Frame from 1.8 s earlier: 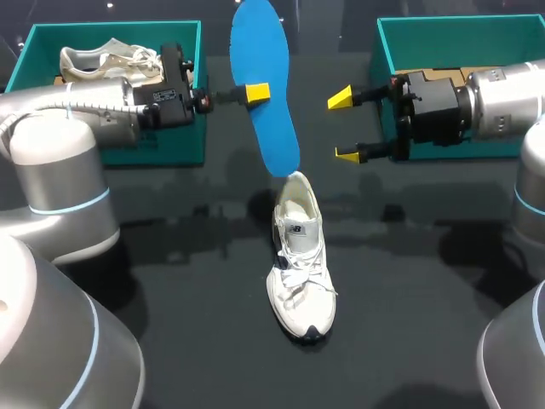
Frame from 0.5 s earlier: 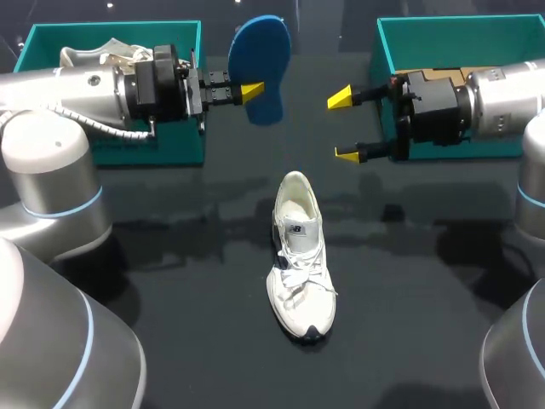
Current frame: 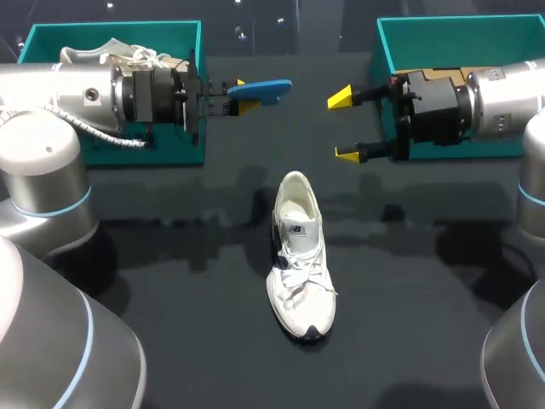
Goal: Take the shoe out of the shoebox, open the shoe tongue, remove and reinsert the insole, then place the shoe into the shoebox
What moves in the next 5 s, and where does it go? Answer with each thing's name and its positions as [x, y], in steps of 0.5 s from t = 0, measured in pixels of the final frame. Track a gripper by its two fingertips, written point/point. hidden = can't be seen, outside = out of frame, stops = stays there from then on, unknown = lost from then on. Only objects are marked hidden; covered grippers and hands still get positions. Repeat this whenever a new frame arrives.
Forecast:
blue and black insole: [260, 91] [265, 107] [279, 111] [287, 114] [291, 116] [293, 117] [294, 118] [299, 119] [313, 118] [312, 112] [312, 112]
robot's left gripper: [261, 98]/[261, 101] [263, 103]/[263, 106] [277, 106]/[277, 109] [285, 107]/[285, 109] [288, 109]/[288, 111] [290, 110]/[290, 113] [292, 111]/[292, 113] [286, 108]/[284, 126] [262, 103]/[251, 150] [252, 108]/[240, 157] [249, 114]/[233, 161]
robot's right gripper: [327, 107]/[334, 150] [327, 108]/[334, 149] [316, 108]/[323, 149] [299, 109]/[307, 144] [293, 116]/[297, 135] [292, 123]/[294, 136] [291, 130]/[292, 132] [295, 128]/[296, 130] [310, 133]/[310, 134] stops

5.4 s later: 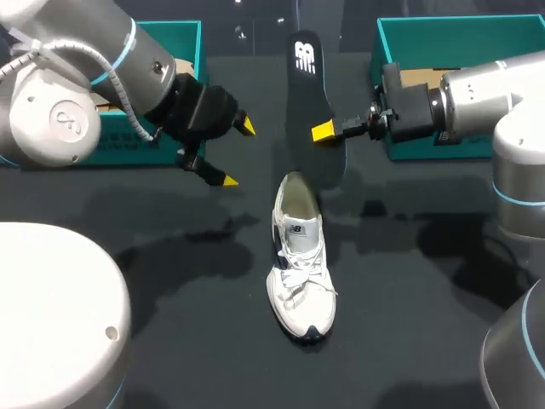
blue and black insole: [314, 115] [319, 123] [317, 126] [314, 130] [310, 132] [303, 132] [296, 131] [297, 131] [291, 131] [292, 138] [296, 146]
robot's left gripper: [248, 139]/[234, 183] [251, 152]/[240, 196] [249, 174]/[243, 217] [254, 177]/[248, 220] [255, 185]/[250, 226] [258, 187]/[254, 227] [266, 189]/[263, 228] stops
robot's right gripper: [313, 137]/[313, 138] [317, 146]/[317, 146] [314, 161]/[314, 161] [313, 160]/[313, 160] [306, 157]/[305, 157] [301, 157]/[301, 157] [295, 160]/[294, 160] [297, 161]/[296, 160] [287, 158]/[286, 158] [290, 166]/[290, 165] [292, 178]/[292, 177]

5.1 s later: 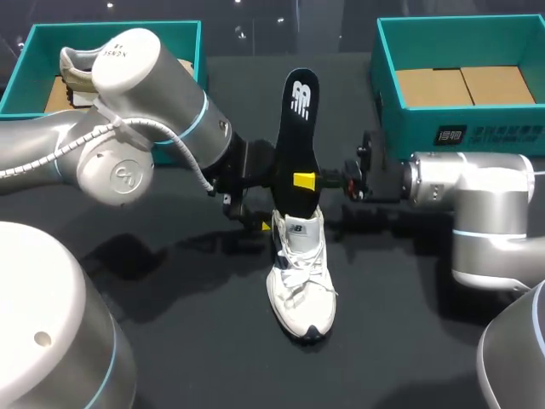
blue and black insole: [297, 148] [298, 158] [298, 166] [300, 173] [297, 178] [292, 178] [291, 178] [290, 177] [290, 176] [291, 177] [291, 182]
robot's right gripper: [293, 180]/[293, 179] [297, 190]/[297, 189] [295, 200]/[295, 199] [300, 210]/[300, 209] [295, 217]/[295, 216] [293, 218]/[293, 217] [291, 218]/[290, 215] [290, 214]/[289, 210] [289, 208]/[288, 203] [285, 198]/[284, 194] [286, 200]/[285, 199]

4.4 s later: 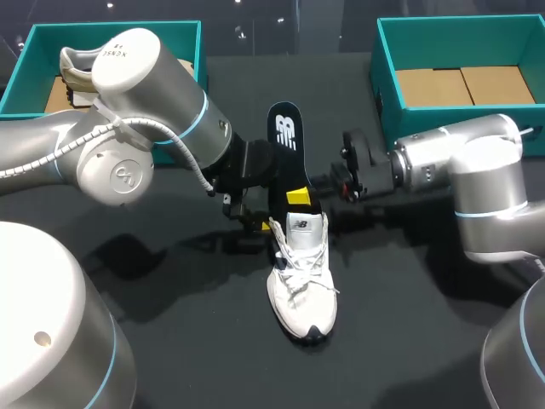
blue and black insole: [290, 176] [291, 181] [292, 187] [293, 193] [293, 194] [295, 201] [297, 212] [296, 214] [298, 223] [299, 231] [299, 235]
robot's right gripper: [287, 200]/[285, 196] [284, 196]/[284, 195] [292, 215]/[292, 214] [288, 213]/[286, 209] [285, 200]/[283, 196] [287, 206]/[286, 205] [286, 217]/[284, 213] [283, 204]/[281, 199] [283, 202]/[283, 201] [286, 217]/[286, 215] [287, 201]/[286, 197]

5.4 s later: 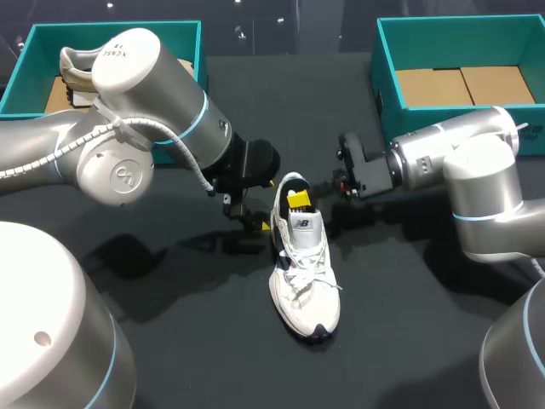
robot's left gripper: [268, 190]/[265, 229] [268, 190]/[265, 229] [268, 190]/[265, 229] [268, 190]/[265, 229] [266, 186]/[263, 226] [257, 180]/[254, 220] [233, 166]/[229, 207] [206, 152]/[199, 192] [180, 131]/[164, 171] [159, 117]/[137, 157] [159, 117]/[137, 157]
robot's right gripper: [288, 204]/[288, 203] [290, 211]/[289, 208] [290, 198]/[290, 197] [288, 211]/[288, 210] [292, 210]/[292, 205] [296, 204]/[296, 199] [315, 199]/[317, 195] [351, 188]/[355, 188] [378, 177]/[378, 177] [379, 169]/[379, 169] [349, 170]/[349, 170]

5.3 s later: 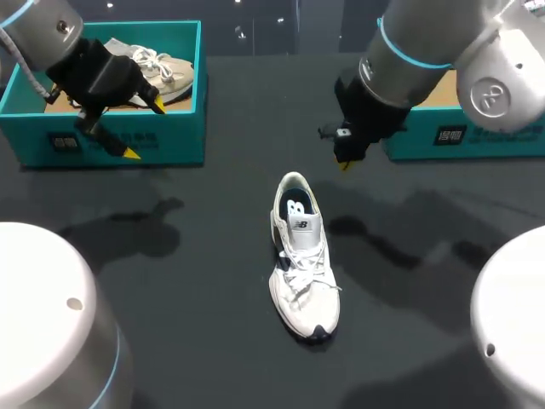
robot's right gripper: [338, 168]/[338, 168] [320, 177]/[320, 177] [311, 187]/[311, 187] [299, 201]/[299, 201] [300, 207]/[300, 207] [301, 208]/[301, 208] [304, 223]/[304, 223] [295, 207]/[295, 207] [298, 220]/[298, 220] [299, 212]/[299, 212] [297, 217]/[298, 217]

